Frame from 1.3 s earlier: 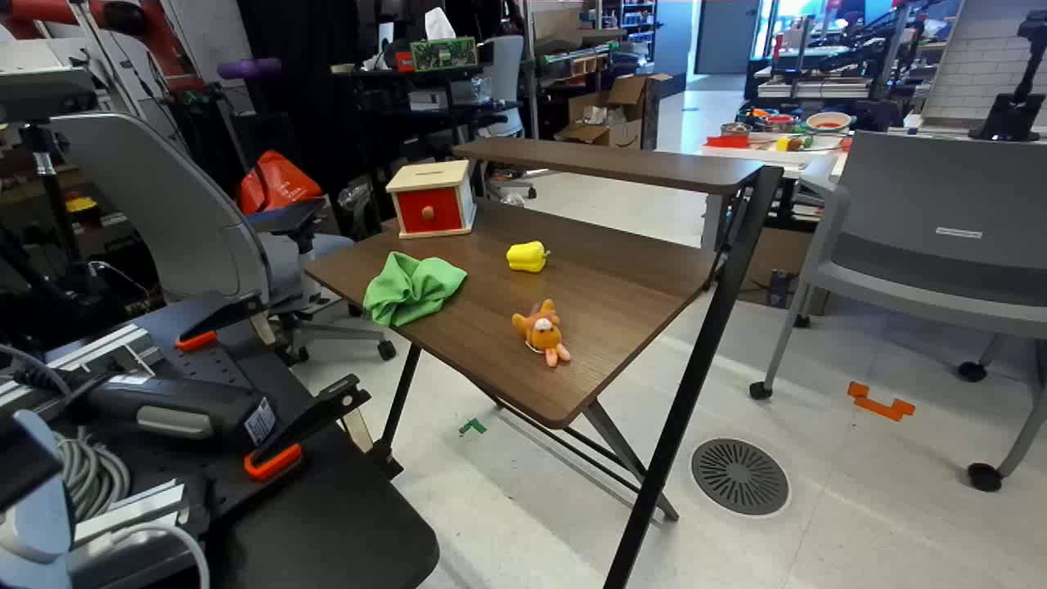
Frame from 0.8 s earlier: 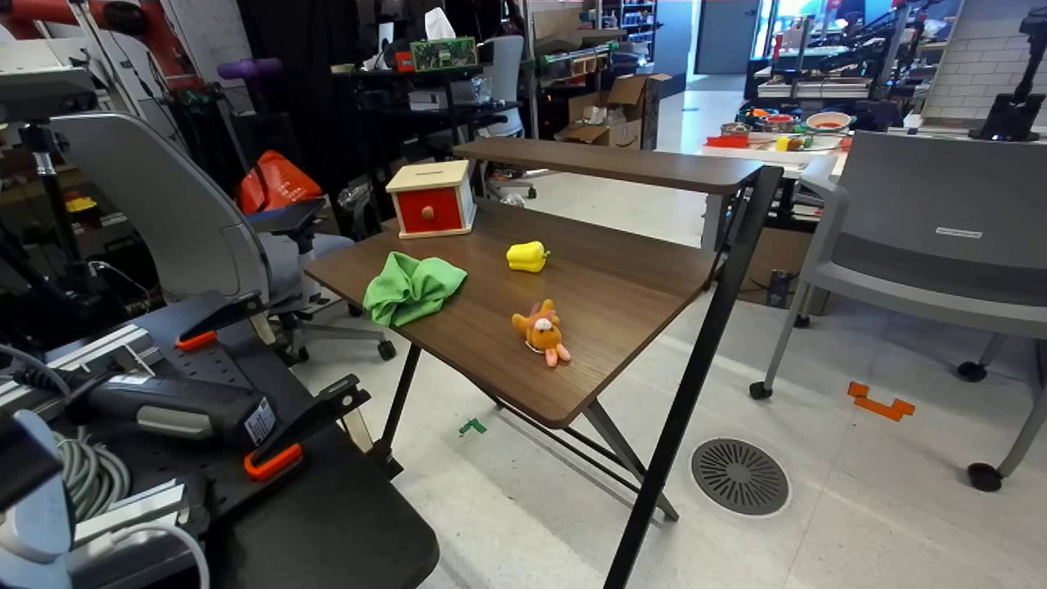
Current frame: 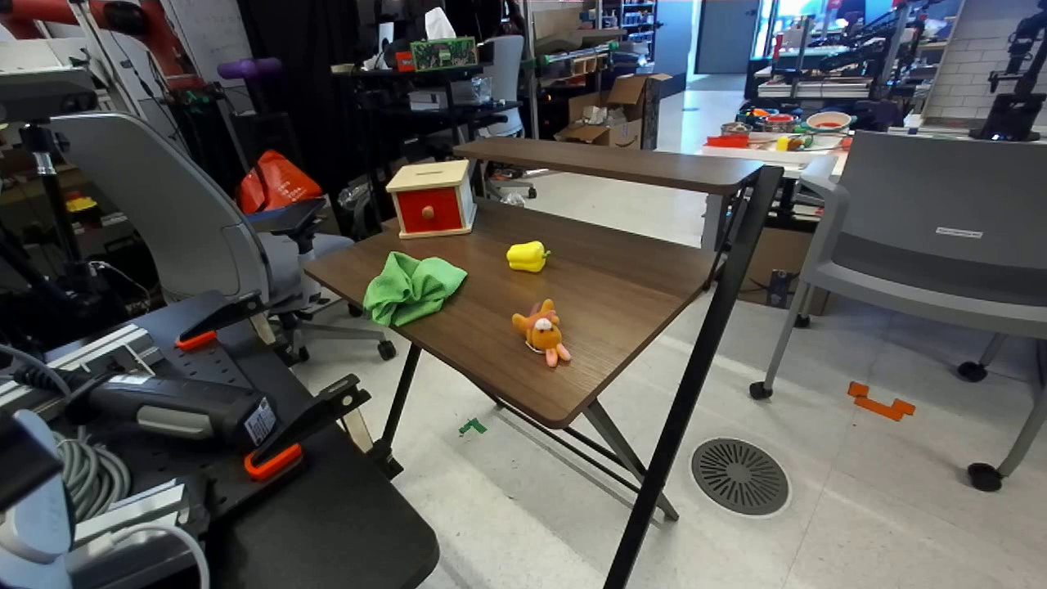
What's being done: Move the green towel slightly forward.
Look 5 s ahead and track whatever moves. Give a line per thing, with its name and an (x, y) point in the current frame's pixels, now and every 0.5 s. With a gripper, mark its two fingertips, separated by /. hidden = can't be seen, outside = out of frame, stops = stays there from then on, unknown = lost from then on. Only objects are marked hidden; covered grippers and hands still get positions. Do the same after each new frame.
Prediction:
green towel: (412, 288) (412, 288) (412, 288) (412, 288) (412, 288) (413, 288) (417, 289) (420, 286) (417, 275) (433, 277) (449, 279)
gripper: outside (255, 114)/(246, 107) (275, 183)/(292, 169) (283, 247)/(309, 228) (323, 293)/(342, 271) (361, 316)/(374, 291) (389, 314)/(394, 302) (394, 307)/(394, 305) (386, 275)/(387, 273) (410, 214)/(411, 213) (431, 251)/(432, 249)

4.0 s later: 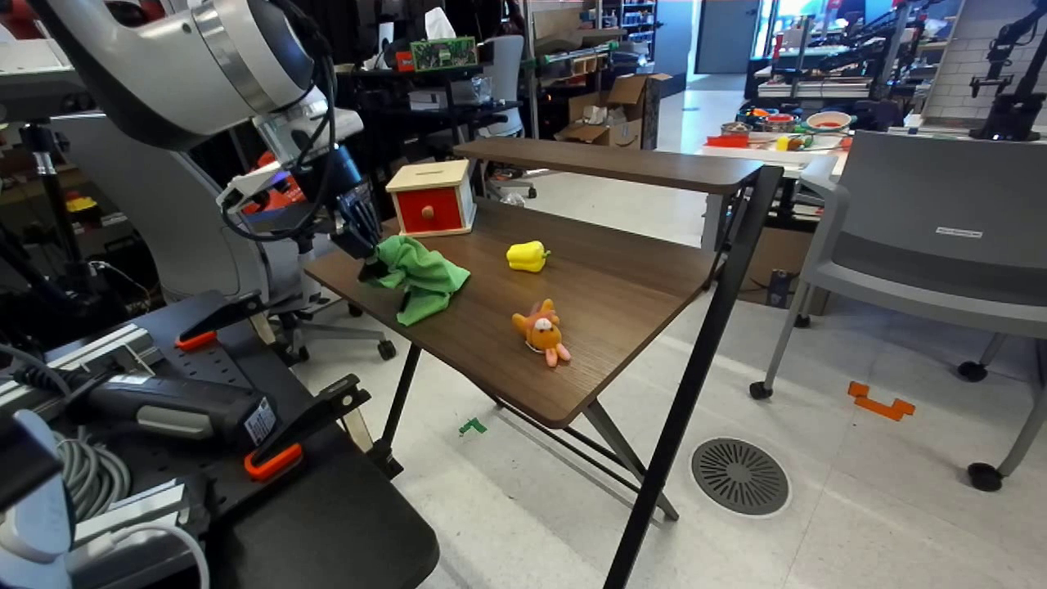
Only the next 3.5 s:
green towel: (417, 275) (433, 277) (449, 279) (466, 274) (477, 269) stops
gripper: (386, 275)/(387, 273) (410, 214)/(411, 213) (431, 251)/(432, 249) (454, 258)/(455, 257) (477, 249)/(477, 247) (484, 270)/(487, 260) (481, 259)/(485, 237) (444, 232)/(447, 210)

